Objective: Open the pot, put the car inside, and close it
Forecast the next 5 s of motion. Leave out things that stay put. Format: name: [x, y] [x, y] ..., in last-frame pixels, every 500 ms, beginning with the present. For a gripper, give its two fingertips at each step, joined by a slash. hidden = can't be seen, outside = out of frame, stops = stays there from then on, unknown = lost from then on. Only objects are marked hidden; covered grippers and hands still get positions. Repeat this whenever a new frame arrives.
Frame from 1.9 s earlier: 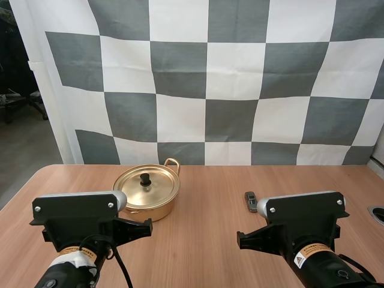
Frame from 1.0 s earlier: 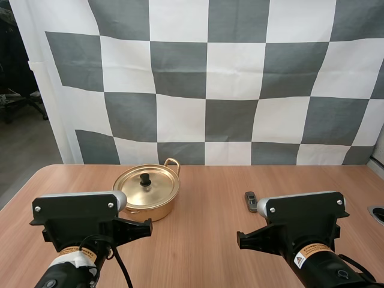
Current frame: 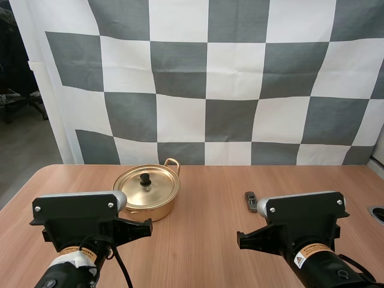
robot's left gripper: [117, 202]/[117, 202] [117, 202]/[117, 202] [117, 202]/[117, 202] [114, 190]/[114, 190] [106, 160]/[106, 160] [86, 119]/[86, 119] [84, 114]/[84, 114] [112, 138]/[112, 138] [123, 132]/[126, 133] [123, 144]/[149, 153] [136, 163]/[159, 172]
robot's right gripper: [268, 213]/[268, 213] [268, 213]/[268, 213] [268, 213]/[268, 213] [268, 213]/[268, 213] [270, 186]/[270, 186] [292, 133]/[292, 133] [293, 121]/[293, 121] [273, 124]/[273, 124] [251, 134]/[252, 133] [232, 149]/[260, 144] [231, 147]/[259, 142]

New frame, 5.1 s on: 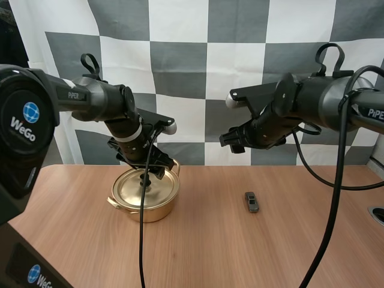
gold pot lid with black knob: [146, 186] [146, 186] [146, 186] [145, 182] [144, 160] [141, 132] [139, 119] [139, 119] [139, 117] [135, 99] [92, 16]
dark gray toy car: [251, 202] [251, 202] [251, 202] [251, 202] [251, 202] [251, 202] [251, 202] [251, 202] [251, 202] [253, 200] [227, 158]
robot's left gripper: [140, 165]/[163, 175] [138, 168]/[161, 178] [139, 171]/[160, 181] [145, 176]/[154, 180] [143, 159]/[152, 163] [137, 109]/[147, 114] [137, 108]/[147, 112] [137, 108]/[147, 112] [137, 107]/[147, 111] [134, 89]/[145, 94] outside
robot's right gripper: [231, 147]/[259, 142] [231, 145]/[259, 140] [231, 145]/[259, 140] [231, 145]/[259, 140] [229, 162]/[255, 157] [233, 188]/[258, 186] [234, 196]/[258, 194] [236, 195]/[260, 193] [238, 199]/[262, 197] [245, 201]/[256, 200] [215, 155]/[226, 152]

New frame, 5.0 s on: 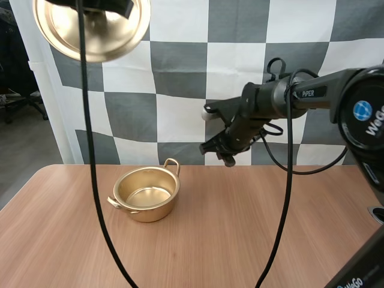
gold pot lid with black knob: [92, 16] hidden hidden hidden hidden hidden [70, 0] [110, 82] [137, 146] [144, 165] [146, 175]
dark gray toy car: [227, 158] [162, 161] [154, 179] [152, 187] [150, 194] [148, 199] stops
robot's left gripper: outside outside outside outside outside outside outside [114, 68]/[127, 75] [138, 135]/[147, 140] [143, 152]/[152, 156] [144, 165]/[152, 169]
robot's right gripper: [215, 155]/[226, 152] [150, 159]/[162, 153] [143, 177]/[154, 170] [142, 190]/[152, 184] [144, 197]/[153, 191] [134, 190]/[154, 177] [170, 138]/[178, 135] [235, 76]/[235, 76] [242, 78]/[242, 78] [243, 78]/[243, 78] [242, 74]/[242, 74]

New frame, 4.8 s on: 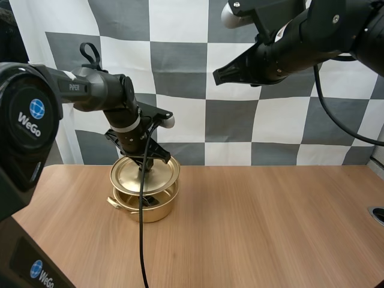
gold pot lid with black knob: [145, 173] [147, 178] [147, 181] [148, 184] stops
robot's left gripper: [144, 161]/[153, 165] [146, 165]/[155, 169] [148, 171]/[156, 175] [148, 173]/[156, 177] [147, 173]/[156, 177] [138, 167]/[158, 175] [119, 95]/[147, 109] outside outside [58, 87]/[58, 87] [99, 156]/[100, 156]
robot's right gripper: [242, 75]/[242, 75] [242, 74]/[242, 74] [241, 75]/[241, 75] [240, 75]/[240, 75] [239, 76]/[239, 76] [238, 76]/[238, 76] [243, 69]/[243, 69] outside [368, 6]/[368, 6] [309, 83]/[309, 83] [275, 172]/[275, 172]

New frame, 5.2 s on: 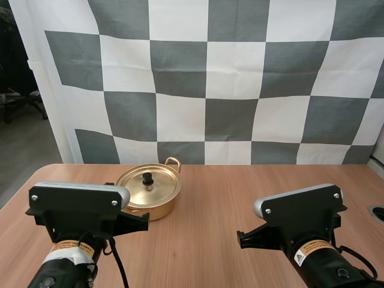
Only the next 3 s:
robot's left gripper: [110, 183]/[110, 183] [114, 204]/[114, 204] stops
robot's right gripper: [269, 205]/[269, 205] [270, 213]/[270, 213] stops

